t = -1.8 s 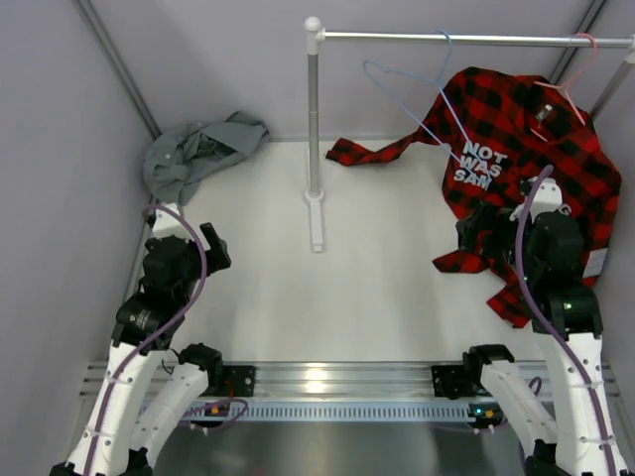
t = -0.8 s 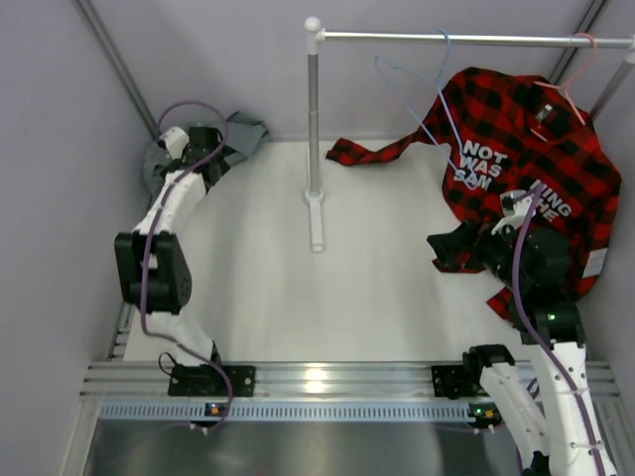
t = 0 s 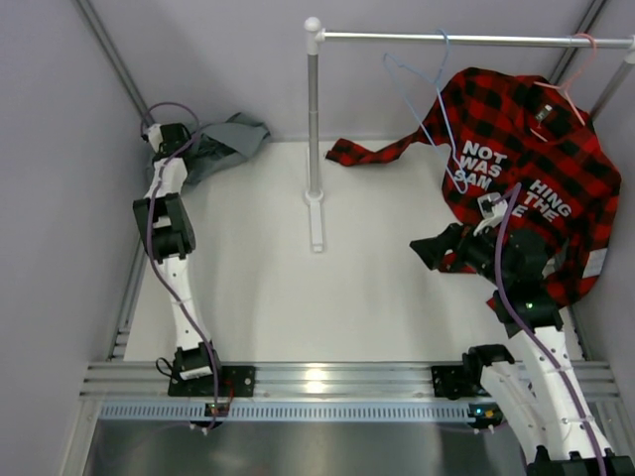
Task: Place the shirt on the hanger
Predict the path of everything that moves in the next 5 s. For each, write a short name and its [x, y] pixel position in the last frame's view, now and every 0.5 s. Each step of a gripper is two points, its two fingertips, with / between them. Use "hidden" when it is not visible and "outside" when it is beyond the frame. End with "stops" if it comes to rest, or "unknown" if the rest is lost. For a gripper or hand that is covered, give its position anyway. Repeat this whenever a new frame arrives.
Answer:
grey button-up shirt: [200, 155] [241, 214] [281, 273] [280, 284] [271, 278] [322, 246] [354, 247] [354, 275] [357, 277] [362, 270] [363, 268]
robot's left gripper: [182, 173]/[182, 172] [280, 200]/[280, 200] [305, 309]/[305, 309] [267, 311]/[267, 311] [260, 304]/[260, 304] [245, 158]/[246, 158] [313, 220]/[313, 220] [325, 249]/[325, 249] [301, 209]/[324, 224] [335, 271]/[348, 281] [315, 259]/[334, 263]
robot's right gripper: [411, 242]/[437, 236] [408, 238]/[431, 231] [390, 255]/[402, 241] [316, 270]/[338, 263] [288, 264]/[289, 264] [384, 222]/[384, 222] [364, 287]/[395, 275] [335, 255]/[357, 227] [344, 211]/[345, 211] [372, 182]/[372, 182] [362, 186]/[362, 186]

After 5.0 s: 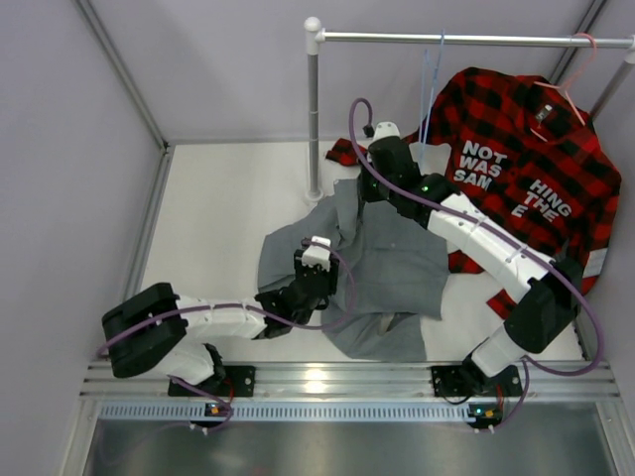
grey button-up shirt: [363, 268] [363, 268] [365, 269] [365, 263] [352, 268] [339, 279] [337, 281] [337, 279] [338, 278] [341, 278] [343, 274]
robot's left gripper: [316, 261]/[335, 265] [307, 238]/[331, 241] [310, 224]/[310, 224] [310, 206]/[310, 206] [322, 103]/[322, 103] [360, 219]/[360, 219] [366, 216]/[366, 216] [367, 211]/[367, 211] [310, 191]/[335, 194] [302, 247]/[316, 247] [306, 257]/[306, 257]
robot's right gripper: [362, 185]/[362, 185] [358, 187]/[358, 187] [350, 198]/[351, 198] [368, 216]/[368, 216] [341, 235]/[341, 235] [382, 265]/[409, 251] [348, 263]/[368, 234] [360, 238]/[365, 233] [362, 208]/[363, 208] [368, 215]/[368, 215] [360, 214]/[361, 214]

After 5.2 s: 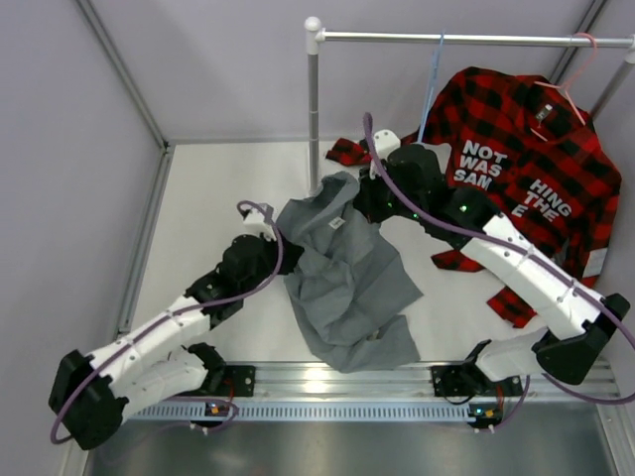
grey button-up shirt: [343, 271] [278, 160] [258, 235] [257, 248] [258, 261] [260, 271] [259, 272] [259, 273] [271, 266] [280, 262] [280, 262]
robot's left gripper: [301, 247]/[301, 247] [223, 55]/[223, 55] [227, 142]/[227, 142] [222, 193]/[222, 193] [267, 211]/[267, 211] [275, 208]/[275, 208] [274, 205]/[274, 205] [278, 203]/[278, 203] [281, 228]/[284, 228] [296, 240]/[307, 245] [292, 235]/[292, 235]
robot's right gripper: [355, 203]/[356, 203] [375, 138]/[375, 138] [318, 241]/[321, 240] [337, 264]/[353, 242] [300, 271]/[316, 255] [291, 260]/[294, 258] [287, 255]/[303, 245] [281, 265]/[299, 253] [331, 222]/[331, 222] [343, 228]/[343, 227] [338, 230]/[360, 220]

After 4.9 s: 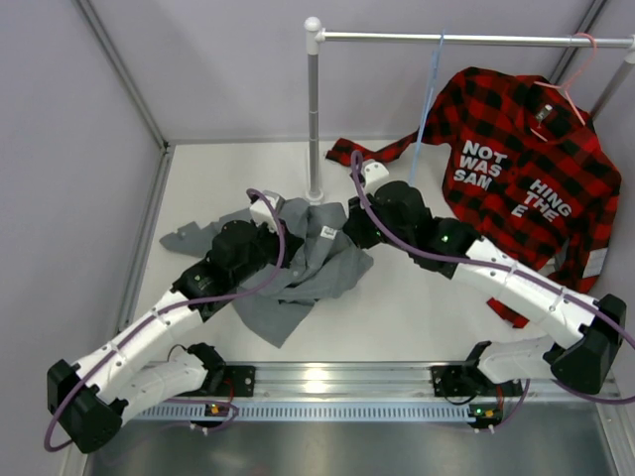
blue wire hanger: [428, 112] [428, 112] [428, 112] [433, 111] [437, 105] [441, 100] [427, 126] [379, 223] [369, 248] [371, 240] [347, 226]
robot's left gripper: [301, 239]/[301, 239] [273, 226]/[273, 226] [274, 241]/[274, 241] [275, 249]/[275, 249] [275, 250]/[275, 250] [272, 249]/[272, 249] [273, 240]/[273, 240] [275, 219]/[275, 219] [283, 219]/[283, 219] [290, 215]/[290, 215] [324, 229]/[324, 229]
robot's right gripper: [344, 228]/[350, 225] [360, 177]/[391, 167] [408, 154]/[431, 153] [420, 155]/[423, 154] [432, 149]/[432, 149] [446, 131]/[446, 131] [447, 140]/[447, 140] [410, 260]/[410, 260] [404, 276]/[404, 276] [401, 269]/[402, 269] [376, 253]/[376, 253]

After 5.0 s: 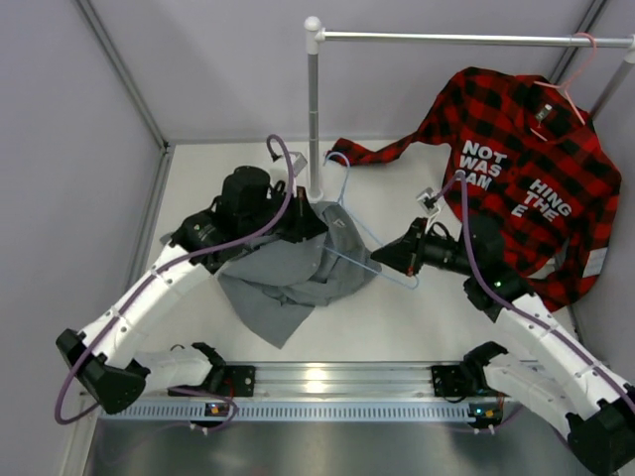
grey button-up shirt: [286, 264] [294, 268] [298, 232] [308, 206] [311, 217] [308, 243] [301, 255] [300, 259] [292, 258] [297, 263] [297, 264]
blue wire hanger: [345, 225] [324, 226] [329, 203] [340, 186] [356, 204] [346, 237] [337, 250] [334, 247] [304, 224] [307, 227] [302, 225]
robot's left gripper: [326, 227]/[326, 227] [329, 235]/[329, 235] [329, 217]/[338, 224] [286, 147]/[319, 187] [351, 159]/[358, 186] [351, 196]/[351, 224] [351, 232]/[350, 240] [349, 237]/[349, 239] [312, 200]/[314, 201] [315, 207]/[317, 209] [310, 205]/[312, 207]
robot's right gripper: [371, 254]/[372, 254] [345, 259]/[345, 259] [346, 242]/[346, 242] [363, 230]/[364, 230] [379, 249]/[379, 248] [373, 270]/[373, 269] [368, 279]/[368, 279] [374, 282]/[386, 246] [381, 267]/[391, 265] [362, 264]/[371, 266] [362, 255]/[362, 255]

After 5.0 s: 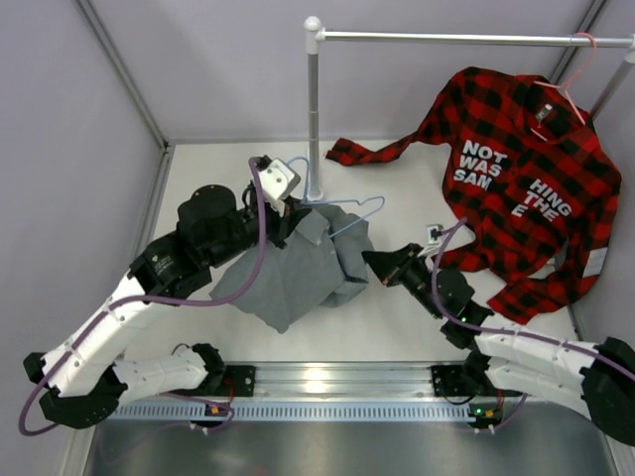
grey button-up shirt: [297, 264] [297, 259] [306, 256] [317, 255] [334, 294] [343, 313] [347, 304] [362, 293] [378, 292] [385, 291] [390, 282]
blue wire hanger: [302, 225] [294, 230] [301, 229] [313, 219] [346, 262] [350, 283] [354, 279] [379, 265] [401, 264] [407, 262] [420, 251]
robot's left gripper: [308, 205]/[309, 206] [291, 213]/[292, 215] [305, 208]/[306, 209] [322, 179]/[323, 180] [364, 250]/[364, 252] [367, 277]/[367, 279] [358, 223]/[359, 269] [248, 233]/[279, 256] [263, 242]/[292, 258] [304, 235]/[304, 235] [261, 225]/[261, 225]
robot's right gripper: [365, 251]/[365, 251] [393, 194]/[394, 194] [383, 203]/[383, 203] [358, 256]/[369, 251] [412, 254]/[427, 230] [360, 260]/[360, 258] [371, 253]/[371, 252] [400, 233]/[400, 233] [422, 235]/[422, 234] [428, 230]/[428, 229] [448, 216]/[449, 215]

